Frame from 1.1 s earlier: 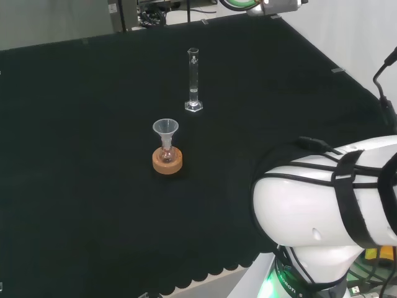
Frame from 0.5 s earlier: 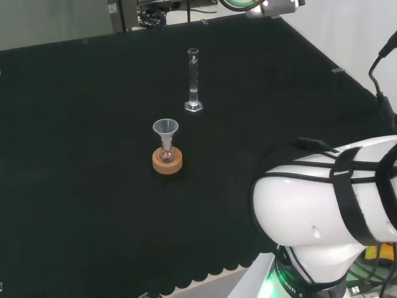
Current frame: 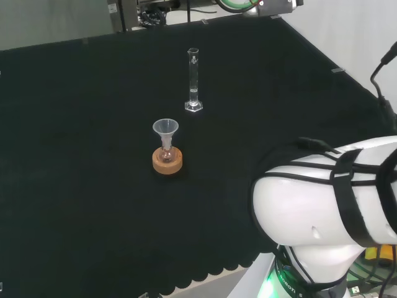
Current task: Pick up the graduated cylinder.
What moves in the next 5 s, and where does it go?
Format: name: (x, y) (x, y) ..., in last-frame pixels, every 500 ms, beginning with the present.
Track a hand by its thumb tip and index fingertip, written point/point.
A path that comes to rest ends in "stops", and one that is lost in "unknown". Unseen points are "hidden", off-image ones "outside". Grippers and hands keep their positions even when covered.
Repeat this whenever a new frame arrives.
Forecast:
five-fingered robot hand: outside outside (199, 24)/(208, 2) (212, 39)/(219, 16) (208, 47)/(214, 25) (207, 60)/(210, 37) (205, 68)/(207, 44) (201, 74)/(200, 50) (196, 78)/(195, 54) (192, 78)/(190, 54) (190, 79)/(187, 56)

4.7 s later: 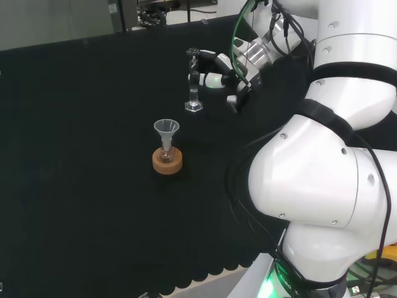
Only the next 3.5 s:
glass graduated cylinder: (194, 81) (194, 81) (193, 81) (193, 81) (193, 81) (194, 77) (199, 72) (205, 69)
five-fingered robot hand: (190, 78)/(188, 54) (189, 80)/(186, 57) (188, 82)/(184, 62) (188, 83)/(183, 65) (188, 82)/(184, 68) (188, 78)/(185, 68) (191, 73)/(189, 64) (197, 71)/(194, 61)

